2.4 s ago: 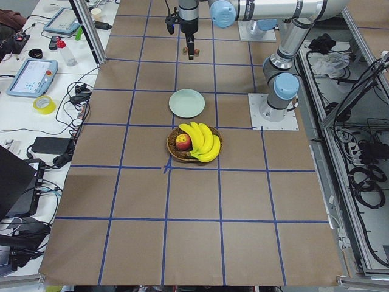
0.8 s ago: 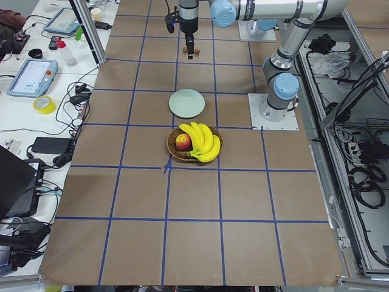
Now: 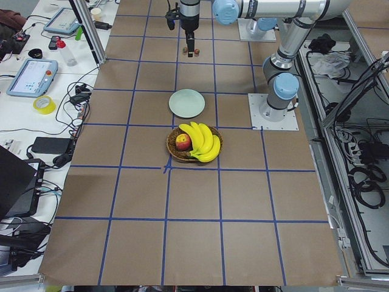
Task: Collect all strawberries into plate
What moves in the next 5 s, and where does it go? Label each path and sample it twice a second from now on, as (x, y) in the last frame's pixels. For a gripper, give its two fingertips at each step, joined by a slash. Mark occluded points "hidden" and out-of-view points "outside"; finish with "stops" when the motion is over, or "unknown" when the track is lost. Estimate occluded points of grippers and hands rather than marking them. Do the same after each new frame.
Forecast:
red strawberry: (197, 52) (197, 52) (197, 52) (197, 52) (197, 52) (197, 52) (196, 58) (195, 66) (195, 75) (198, 87) (198, 89)
robot's right gripper: (179, 1)/outside (182, 21)/(183, 13) (187, 31)/(188, 24) (189, 43)/(190, 36) (196, 54)/(197, 46) (197, 58)/(197, 51) (195, 57)/(195, 54) (192, 65)/(193, 63) (192, 78)/(192, 76) (191, 73)/(193, 67) (183, 55)/(185, 47)

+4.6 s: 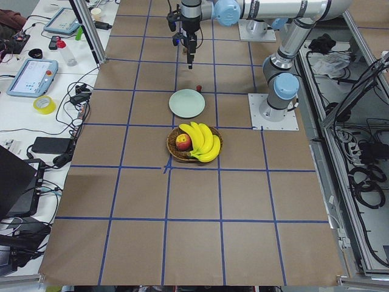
robot's left gripper: (192, 59)/(190, 47) (194, 62)/(192, 49) (202, 70)/(196, 59) (211, 76)/(200, 70) (208, 81)/(195, 77) (207, 87)/(195, 85) (208, 89)/(197, 87) (204, 89)/(200, 88) (200, 86)/(200, 86) (203, 86)/(195, 84) (206, 88)/(194, 86)
robot's right gripper: (190, 69)/(191, 62) (183, 54)/(185, 45) (185, 51)/(187, 43) (186, 55)/(188, 49) (186, 55)/(187, 50) (185, 54)/(186, 51) (187, 61)/(188, 59) (199, 72)/(199, 70) (201, 72)/(201, 70) (192, 59)/(195, 53) (187, 37)/(189, 29)

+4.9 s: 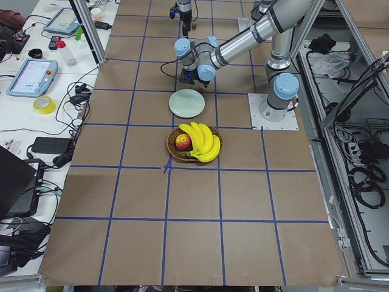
red strawberry: (199, 90) (199, 90) (199, 90) (199, 90) (199, 90) (196, 90) (192, 89) (189, 89) (188, 93) (188, 99) (188, 105)
robot's left gripper: (206, 88)/(193, 85) (207, 89)/(194, 87) (207, 92)/(195, 90) (207, 92)/(196, 90) (207, 93)/(197, 91) (204, 92)/(199, 92) (200, 87)/(195, 85) (193, 87)/(188, 85) (192, 100)/(187, 98) (193, 101)/(182, 95) (189, 83)/(179, 74)
robot's right gripper: (186, 42)/(189, 34) (191, 31)/(191, 23) (195, 32)/(194, 25) (195, 31)/(195, 27) (193, 31)/(193, 29) (190, 46)/(191, 44) (191, 64)/(193, 63) (192, 67)/(194, 66) (190, 65)/(195, 62) (186, 48)/(190, 41) (186, 16)/(187, 8)

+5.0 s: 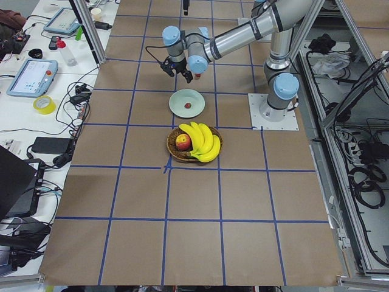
red strawberry: (198, 75) (197, 76) (197, 77) (197, 76) (198, 75) (191, 77) (183, 80) (177, 87) (175, 100) (175, 104) (176, 103)
robot's left gripper: (189, 82)/(179, 74) (193, 72)/(186, 62) (197, 73)/(193, 63) (199, 77)/(197, 66) (199, 76)/(198, 69) (196, 73)/(194, 66) (182, 75)/(181, 68) (177, 96)/(176, 88) (182, 105)/(180, 95) (181, 96)/(178, 83) (178, 77)/(176, 64)
robot's right gripper: (186, 16)/(187, 7) outside outside outside outside stops

